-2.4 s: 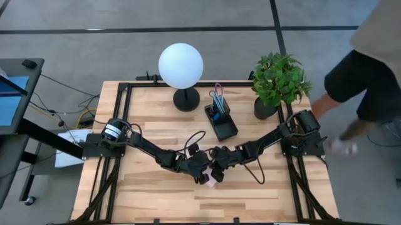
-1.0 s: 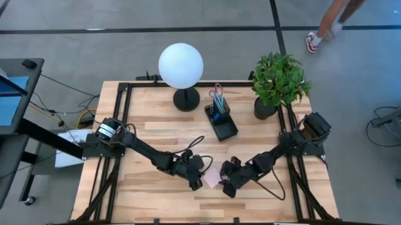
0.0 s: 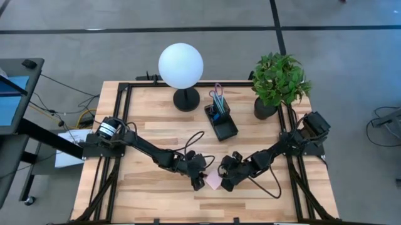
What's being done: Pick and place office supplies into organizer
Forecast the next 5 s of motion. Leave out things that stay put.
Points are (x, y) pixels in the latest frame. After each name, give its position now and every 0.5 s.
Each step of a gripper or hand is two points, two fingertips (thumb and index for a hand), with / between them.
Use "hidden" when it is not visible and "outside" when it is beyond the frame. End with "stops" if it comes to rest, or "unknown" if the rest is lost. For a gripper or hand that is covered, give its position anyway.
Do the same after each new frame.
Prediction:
pink sticky note pad: (214, 179) (214, 180) (216, 182) (219, 184) (219, 185) (222, 183) (223, 184) (222, 186) (221, 187) stops
robot's left gripper: (206, 170)/(207, 175) (207, 171)/(209, 176) (208, 176)/(210, 181) (211, 179)/(212, 184) (211, 179)/(211, 179) (216, 176)/(216, 176) (218, 177)/(218, 177) (218, 177)/(218, 178) (219, 179)/(219, 179) (219, 183)/(219, 183) (214, 194)/(214, 194)
robot's right gripper: (219, 175)/(222, 168) (219, 175)/(221, 168) (219, 175)/(222, 168) (219, 174)/(222, 167) (219, 173)/(222, 166) (227, 179)/(229, 174) (229, 181)/(231, 178) (225, 176)/(227, 172) (224, 181)/(226, 175) (222, 184)/(225, 177) (222, 186)/(224, 179)

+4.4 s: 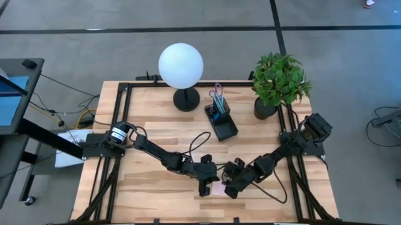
pink sticky note pad: (220, 188) (220, 188) (221, 187) (222, 182) (223, 163) (227, 129) (226, 126) (223, 128) stops
robot's left gripper: (219, 180)/(219, 180) (214, 193)/(214, 193) (216, 192)/(216, 192) (217, 190)/(217, 190) (211, 170)/(211, 170) (199, 165)/(199, 165) (198, 168)/(198, 168) (195, 168)/(195, 168) (151, 151)/(151, 151) (152, 154)/(152, 154) (145, 144)/(145, 144)
robot's right gripper: (222, 183)/(224, 176) (222, 186)/(224, 179) (221, 186)/(223, 181) (221, 186)/(221, 184) (216, 159)/(216, 159) (228, 127)/(229, 127) (225, 124)/(227, 123) (224, 124)/(229, 122) (245, 146)/(248, 141) (246, 168)/(246, 161) (241, 153)/(240, 146)

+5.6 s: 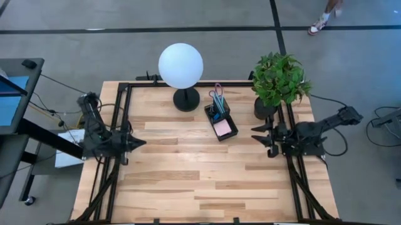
passer-by's hand: outside outside (348, 31)/(343, 26) (388, 130)/(382, 124) outside outside outside outside outside outside outside

